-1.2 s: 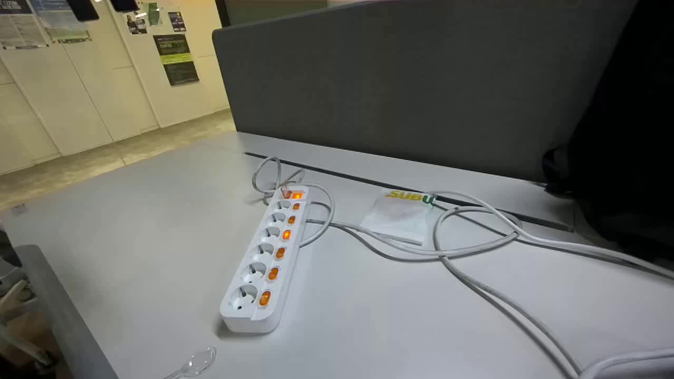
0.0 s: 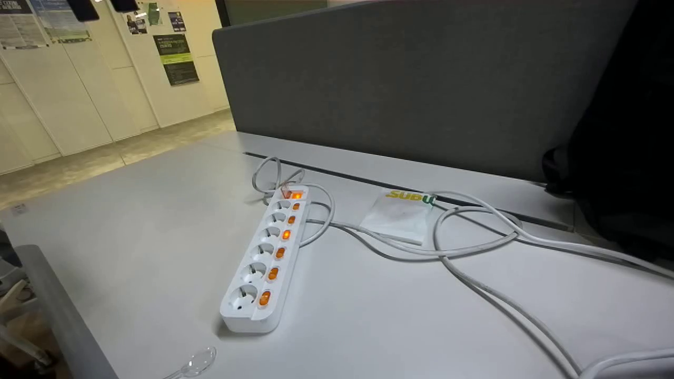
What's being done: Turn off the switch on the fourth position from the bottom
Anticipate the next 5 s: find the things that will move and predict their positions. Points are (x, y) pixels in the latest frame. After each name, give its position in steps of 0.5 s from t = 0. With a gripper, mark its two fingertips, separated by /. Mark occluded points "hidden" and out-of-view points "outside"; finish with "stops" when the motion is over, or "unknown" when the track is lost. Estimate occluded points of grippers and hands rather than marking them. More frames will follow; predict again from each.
black robot gripper: (88, 19)/(126, 11) (122, 15)/(158, 6) (212, 50)/(232, 52) (245, 81)/(249, 84) (237, 119)/(239, 121) (235, 131)/(237, 133) (245, 156)/(247, 158) (272, 191)/(274, 194) (279, 203)/(281, 206) (285, 215)/(287, 218) (287, 230)/(289, 234)

